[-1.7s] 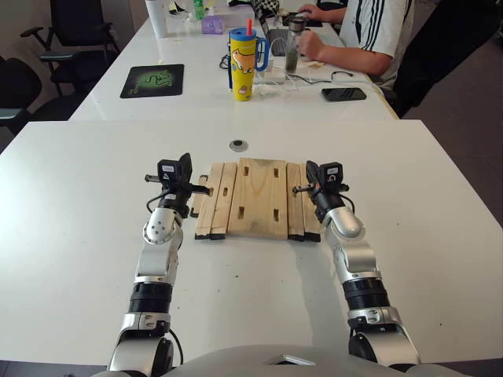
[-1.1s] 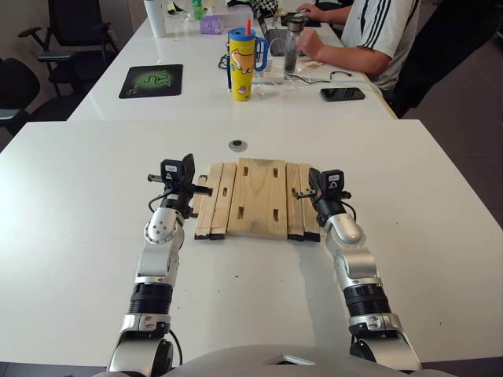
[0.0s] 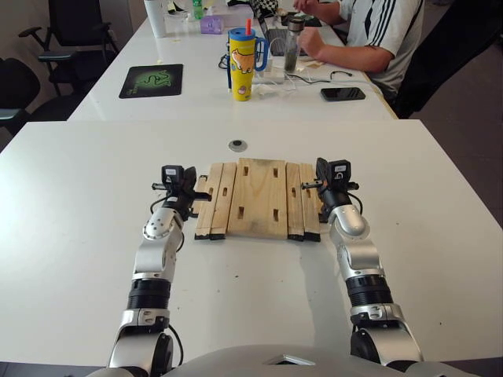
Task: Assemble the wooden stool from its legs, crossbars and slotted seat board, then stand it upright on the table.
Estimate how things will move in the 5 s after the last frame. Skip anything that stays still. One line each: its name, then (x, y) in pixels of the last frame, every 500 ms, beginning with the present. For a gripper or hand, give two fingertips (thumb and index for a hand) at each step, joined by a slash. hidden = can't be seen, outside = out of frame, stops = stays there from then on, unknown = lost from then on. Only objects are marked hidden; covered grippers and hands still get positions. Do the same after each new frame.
short wooden crossbar: (197, 196) (197, 196) (197, 196) (197, 196) (197, 195) (196, 195) (196, 195) (195, 194) (213, 156) (243, 147) (258, 153)
left gripper: (189, 168)/(193, 167) (186, 181)/(193, 180) (183, 194)/(192, 193) (180, 207)/(191, 207) (182, 206)/(194, 207) (183, 206)/(197, 207) (185, 205)/(200, 207) (184, 203)/(197, 205) (199, 170)/(211, 174) (227, 158)/(240, 165) (242, 161)/(254, 170)
right gripper: (318, 158)/(322, 159) (320, 158)/(324, 159) (322, 159)/(326, 160) (325, 159)/(328, 160) (325, 160)/(328, 161) (325, 160)/(328, 161) (325, 161)/(329, 162) (325, 160)/(328, 161) (283, 141)/(289, 142) (261, 121)/(269, 129) (264, 117)/(272, 128)
hand on the left: (299, 9)/(294, 6) (300, 12)/(294, 9) (300, 15)/(295, 12) (301, 19)/(296, 15) (301, 19)/(296, 15) (302, 19)/(296, 15) (302, 20)/(296, 16) (302, 20)/(296, 16) (302, 20)/(296, 16) (300, 18)/(295, 14) (299, 17)/(293, 14)

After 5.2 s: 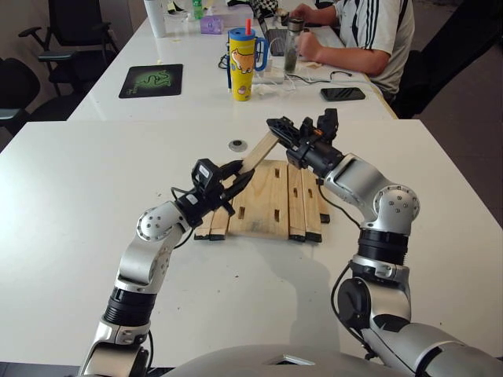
short wooden crossbar: (259, 152) (269, 155) (301, 174) (304, 177) (306, 177) (309, 176) (313, 177) (320, 178) stops
slotted wooden leg: (296, 201) (296, 201) (296, 201) (296, 201) (299, 201) (301, 200) (307, 201) (315, 200) stops
slotted wooden leg: (310, 202) (310, 202) (310, 202) (311, 202) (314, 202) (317, 202) (322, 202) (330, 200) stops
left gripper: (243, 161)/(255, 170) (238, 160)/(249, 169) (215, 156)/(221, 158) (207, 160)/(211, 160) (203, 164)/(206, 164) (198, 168)/(202, 168) stops
right gripper: (266, 119)/(273, 128) (277, 123)/(284, 130) (310, 149)/(318, 150) (312, 152)/(321, 154) (310, 152)/(319, 152) (308, 152)/(317, 150) (307, 155)/(317, 151) (314, 155)/(323, 152) (320, 158)/(329, 156) (316, 165)/(329, 162) (321, 151)/(336, 149)
hand on the left: (298, 17)/(292, 14) (298, 18)/(292, 15) (309, 22)/(304, 19) (346, 39)/(344, 44) (346, 41)/(344, 45) (347, 43)/(345, 47) (347, 45)/(344, 48) (350, 33)/(343, 34) (303, 13)/(297, 13) stops
hand on the right: (303, 35)/(298, 38) (303, 35)/(298, 38) (318, 40)/(312, 41) (373, 73)/(366, 74) (377, 79)/(372, 81) (382, 84)/(377, 88) (385, 88)/(382, 93) (373, 65)/(364, 67) (312, 13)/(306, 15) (312, 18)/(306, 19) (312, 21)/(305, 22)

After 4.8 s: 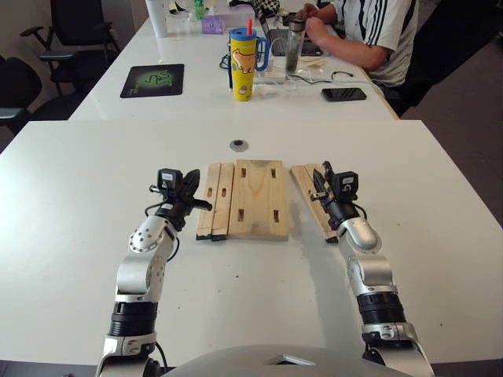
short wooden crossbar: (321, 181) (321, 181) (321, 181) (321, 181) (321, 181) (324, 180) (322, 178) (317, 169) (313, 160) (292, 120) (271, 125)
slotted wooden leg: (314, 203) (314, 203) (314, 203) (314, 203) (314, 203) (313, 203) (312, 200) (309, 188) (305, 176) (274, 132) (247, 135)
left gripper: (196, 170)/(200, 170) (197, 170)/(201, 170) (198, 170)/(202, 170) (196, 174)/(200, 174) (192, 181)/(196, 180) (191, 180)/(195, 180) (191, 179)/(195, 178) (193, 177)/(197, 176) (195, 174)/(199, 174) (212, 153)/(217, 151) (214, 133)/(221, 126)
right gripper: (314, 169)/(329, 166) (330, 125)/(346, 123) (346, 81)/(364, 81) (347, 101)/(367, 101) (325, 201)/(348, 196) (311, 226)/(333, 218) (309, 224)/(330, 216) (306, 210)/(325, 204) (303, 196)/(321, 192) (278, 161)/(297, 150) (260, 166)/(276, 148)

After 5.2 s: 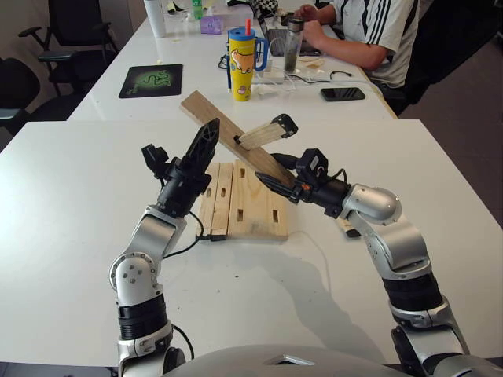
slotted wooden seat board: (258, 199) (258, 199) (258, 199) (258, 199) (258, 199) (257, 193) (256, 187) stops
short wooden crossbar: (266, 134) (258, 145) (240, 145) (223, 145) (206, 145) (210, 150) (214, 155) (218, 153) (223, 149) (233, 153) (243, 158)
slotted wooden leg: (240, 142) (229, 156) (217, 159) (204, 162) (191, 165) (190, 166) (189, 168) (190, 164) (193, 159) (202, 160) (210, 161)
left gripper: (210, 128)/(219, 119) (200, 122)/(210, 108) (186, 129)/(194, 117) (172, 137)/(177, 125) (157, 145)/(161, 134) (159, 147)/(163, 136) (161, 150)/(166, 139) (164, 146)/(168, 135) (168, 139)/(173, 128) (177, 137)/(186, 129) (187, 136)/(198, 129)
right gripper: (255, 173)/(271, 154) (249, 184)/(263, 163) (254, 203)/(264, 181) (259, 223)/(264, 200) (263, 243)/(265, 219) (257, 234)/(262, 214) (251, 225)/(260, 208) (250, 215)/(261, 200) (254, 206)/(267, 190) (264, 198)/(279, 183) (275, 190)/(291, 176)

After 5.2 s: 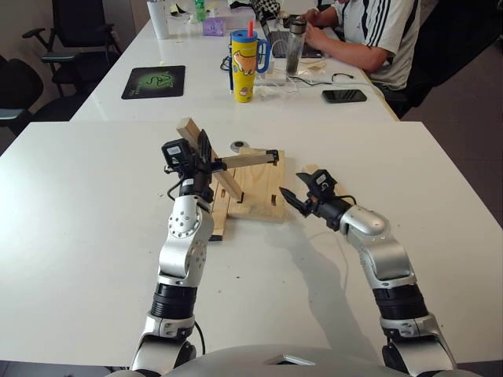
slotted wooden seat board: (259, 184) (262, 187) (265, 188) (270, 187) stops
short wooden crossbar: (248, 159) (264, 176) (267, 178) (271, 176) stops
slotted wooden leg: (213, 161) (228, 166) (231, 168) stops
slotted wooden leg: (206, 201) (208, 201) (210, 201) (211, 200) (211, 200) (211, 200) (213, 200) (211, 200) (204, 197) (206, 193) (207, 190)
slotted wooden leg: (334, 200) (339, 203) (342, 205) stops
short wooden crossbar: (346, 199) (351, 201) hidden hidden hidden (358, 204) hidden hidden hidden hidden hidden
left gripper: (191, 135)/(204, 130) (215, 147)/(230, 143) (213, 106)/(240, 108) (200, 90)/(226, 88) (173, 90)/(197, 85) (146, 120)/(165, 114) (166, 153)/(183, 152) (199, 210)/(215, 214) (189, 211)/(204, 214) (192, 203)/(207, 205) (193, 201)/(209, 204)
right gripper: (279, 187)/(296, 174) (315, 172)/(335, 162) (312, 170)/(331, 161) (313, 155)/(335, 150) (319, 152)/(342, 149) (333, 151)/(356, 149) (341, 175)/(365, 174) (333, 172)/(355, 170) (319, 164)/(340, 160) (314, 169)/(335, 167) (318, 168)/(339, 168)
hand on the left: (307, 17)/(301, 17) (312, 18)/(306, 17) (310, 18)/(303, 17) (351, 9)/(351, 2) (381, 30)/(391, 25) (395, 16)/(407, 7) (380, 12)/(375, 8) (332, 10)/(326, 9) (311, 17)/(304, 17) stops
hand on the right: (312, 27)/(307, 24) (317, 27)/(312, 24) (325, 23)/(318, 24) (365, 2)/(358, 2) (378, 36)/(367, 39) (387, 36)/(378, 40) (397, 7)/(387, 4) (339, 13)/(330, 11) (327, 24)/(321, 23) stops

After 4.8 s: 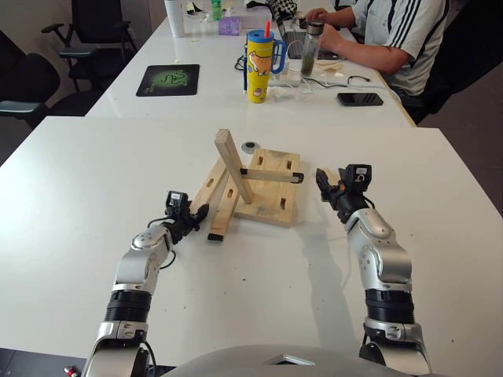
slotted wooden seat board: (270, 187) (270, 187) (270, 187) (270, 187) (270, 187) (270, 187) (270, 187) (270, 187) (272, 186) (281, 184) (284, 184)
short wooden crossbar: (271, 176) (271, 176) (271, 176) (271, 176) (271, 176) (271, 176) (271, 176) (271, 176) (276, 176) (298, 175) (304, 174)
slotted wooden leg: (234, 167) (234, 167) (234, 167) (234, 167) (234, 167) (234, 167) (234, 167) (234, 167) (240, 168) (263, 170) (269, 171)
slotted wooden leg: (207, 190) (207, 189) (189, 135) (211, 89) (249, 76) (268, 81) (280, 86) (321, 93) (353, 108) (355, 148) (355, 156)
left gripper: (193, 201)/(208, 204) (193, 200)/(209, 203) (174, 153)/(193, 156) (187, 112)/(209, 120) (215, 101)/(238, 116) (230, 106)/(250, 125) (229, 111)/(248, 131) (209, 129)/(228, 145) (203, 146)/(221, 161) (243, 158)/(258, 176) (244, 151)/(259, 169)
right gripper: (317, 168)/(339, 168) (318, 169)/(340, 169) (324, 111)/(345, 115) (306, 60)/(324, 73) (291, 27)/(305, 53) (291, 19)/(305, 49) (299, 35)/(312, 54) (341, 52)/(351, 69) (373, 75)/(381, 91) (367, 119)/(376, 132) (365, 128)/(375, 140)
hand on the left: (313, 19)/(306, 19) (312, 18)/(305, 18) (312, 17)/(305, 17) (313, 16)/(306, 16) (321, 15)/(314, 13) outside (321, 18)/(313, 18) (320, 19)/(313, 18) (320, 19)/(313, 18) (321, 16)/(315, 16) (315, 13)/(309, 14)

